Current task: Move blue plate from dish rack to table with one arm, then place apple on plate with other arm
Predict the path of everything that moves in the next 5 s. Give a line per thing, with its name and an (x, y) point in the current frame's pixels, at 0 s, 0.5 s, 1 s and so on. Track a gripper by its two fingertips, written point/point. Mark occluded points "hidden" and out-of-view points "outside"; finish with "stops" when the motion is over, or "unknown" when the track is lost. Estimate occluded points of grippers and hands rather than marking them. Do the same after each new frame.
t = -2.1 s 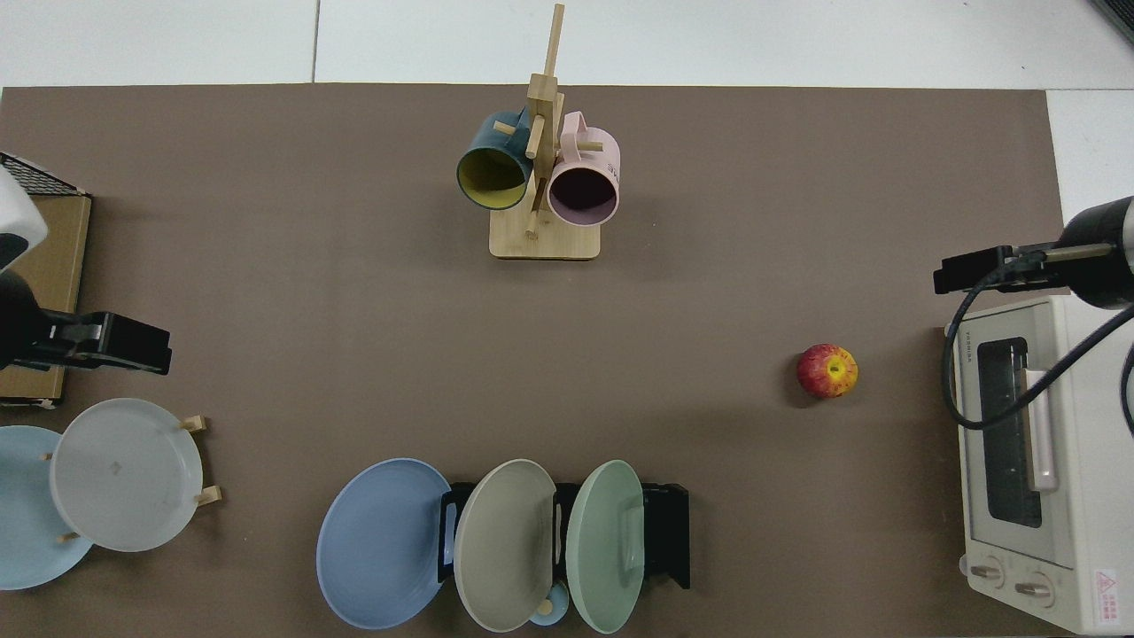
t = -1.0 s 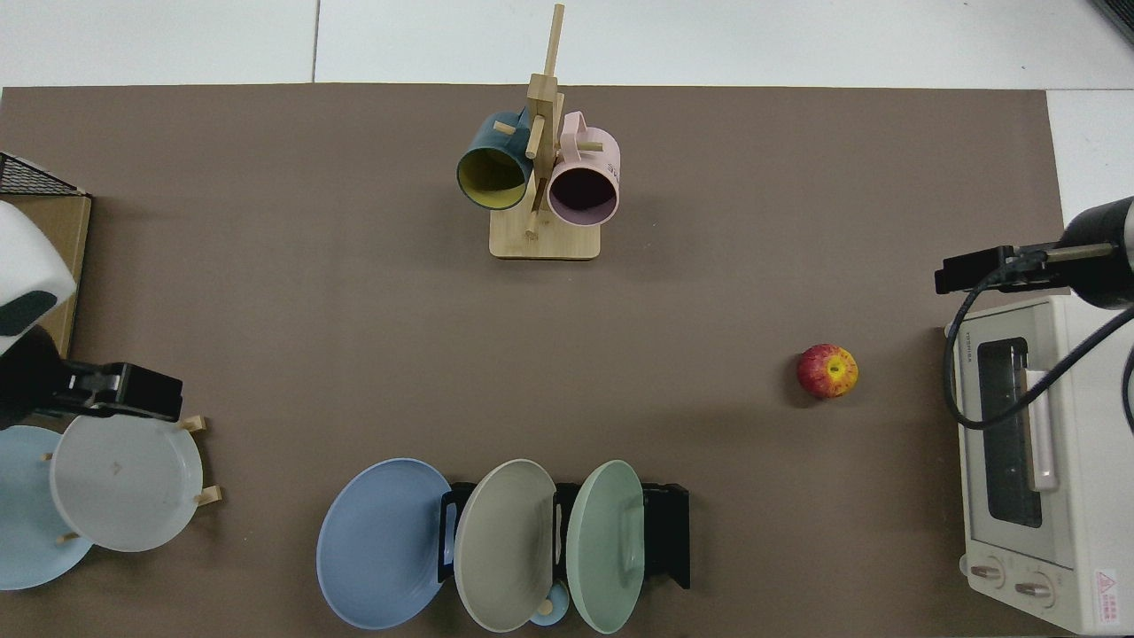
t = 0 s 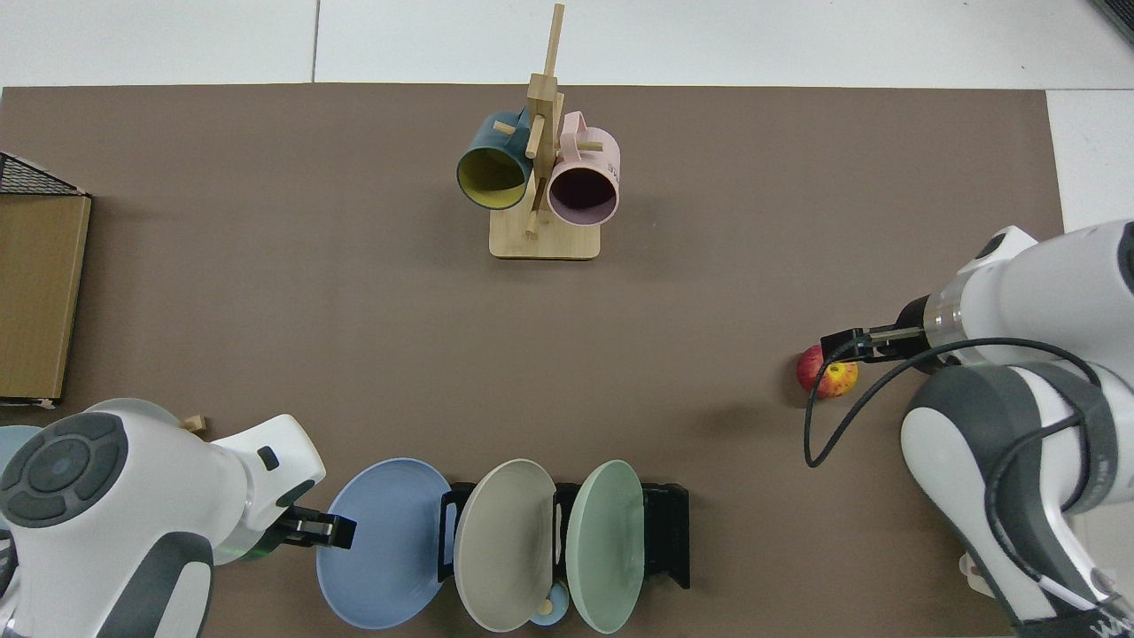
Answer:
blue plate: (385, 542) (385, 542) (383, 545) (356, 534) (332, 466) (393, 385) (490, 352) (538, 349) stops
red-yellow apple: (826, 370) (826, 370) (826, 370) (827, 370) (829, 370) (851, 363) (883, 359) (902, 354) (898, 353) (865, 357) (773, 362)
robot's left gripper: (338, 535)/(272, 527) (335, 542)/(315, 539) (335, 544)/(325, 542) (270, 539)/(263, 537) (231, 468)/(226, 467) (312, 387)/(307, 387) (430, 364)/(426, 365) (475, 363)/(468, 365) (487, 365)/(467, 370) (426, 363)/(402, 364) (307, 355)/(275, 351)
robot's right gripper: (903, 351)/(831, 355) (881, 369)/(814, 373) (870, 363)/(806, 365) (858, 366)/(797, 368) (846, 367)/(797, 369) (866, 359)/(813, 361) (896, 355)/(838, 356) (921, 350)/(860, 351) (919, 350)/(858, 351) (890, 353)/(828, 356) (798, 365)/(736, 361)

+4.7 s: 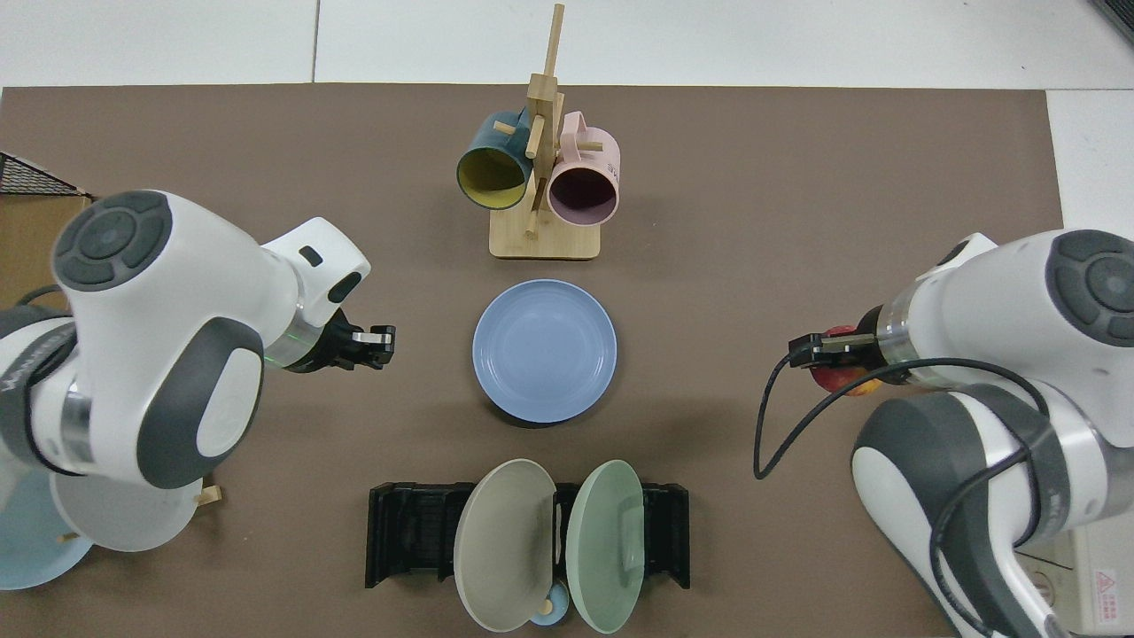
red-yellow apple: (849, 360) (727, 363) (636, 360) hidden hidden hidden (530, 363) stops
robot's left gripper: (375, 360)/(349, 361) (271, 353)/(216, 347) (246, 352)/(145, 337) (215, 346)/(113, 336) (203, 343)/(100, 335) (198, 342)/(94, 333) stops
robot's right gripper: (866, 359)/(804, 360) (758, 366)/(697, 359) (667, 366)/(608, 354) (602, 351)/(549, 337) (574, 355)/(524, 342) (563, 367)/(508, 352) (608, 334)/(540, 314) (761, 295)/(684, 293) (906, 270)/(828, 283) (1016, 276)/(934, 288) (1038, 282)/(951, 297)

